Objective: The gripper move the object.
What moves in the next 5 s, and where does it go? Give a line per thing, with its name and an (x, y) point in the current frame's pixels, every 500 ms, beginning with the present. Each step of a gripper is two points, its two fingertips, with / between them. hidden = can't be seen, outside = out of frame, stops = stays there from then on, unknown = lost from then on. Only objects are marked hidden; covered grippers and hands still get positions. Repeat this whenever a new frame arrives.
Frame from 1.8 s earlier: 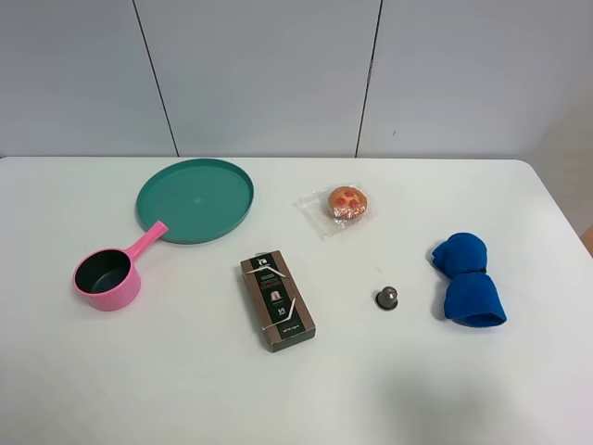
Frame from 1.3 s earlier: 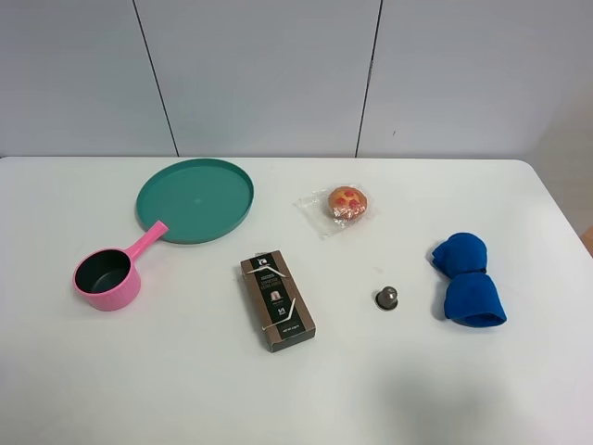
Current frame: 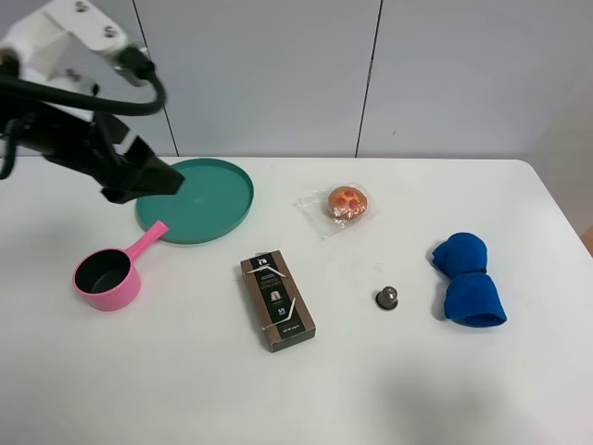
black robot gripper: (119, 197)/(176, 187) (294, 242)/(340, 237) (397, 274)/(435, 256) (391, 295)/(427, 280) (382, 305)/(418, 292) (380, 310)/(410, 299) (381, 311)/(411, 300) (378, 315)/(409, 304) (381, 322)/(412, 314) (377, 316)/(407, 309) (374, 308)/(401, 301)

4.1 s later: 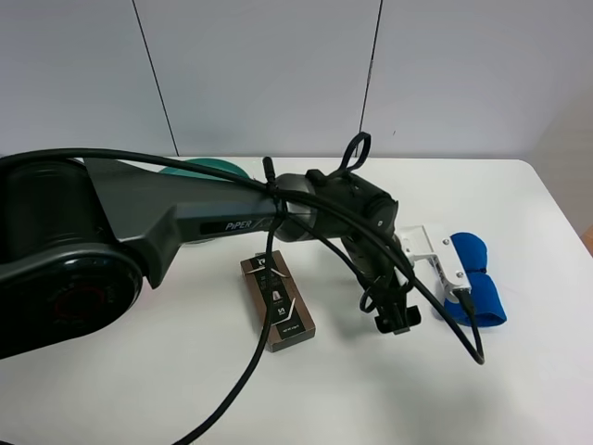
dark metallic coffee capsule: hidden hidden hidden hidden hidden hidden (359, 240) (285, 187) (222, 176) (192, 190) (187, 197)
black robot gripper: (382, 324)/(413, 316) (376, 313)/(405, 306) (374, 307)/(400, 301) (375, 302)/(399, 297) (375, 293)/(397, 291) (374, 284)/(395, 285) (355, 247)/(376, 251) (278, 187)/(297, 187) (215, 178)/(232, 175) (186, 191)/(202, 189) (183, 202)/(200, 197)

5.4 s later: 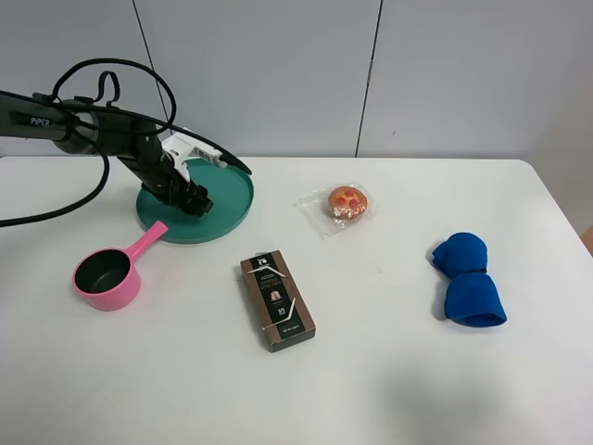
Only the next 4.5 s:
black robot gripper: (186, 207)/(203, 197) (185, 166)/(201, 156) (103, 92)/(124, 83) outside outside outside outside outside outside outside

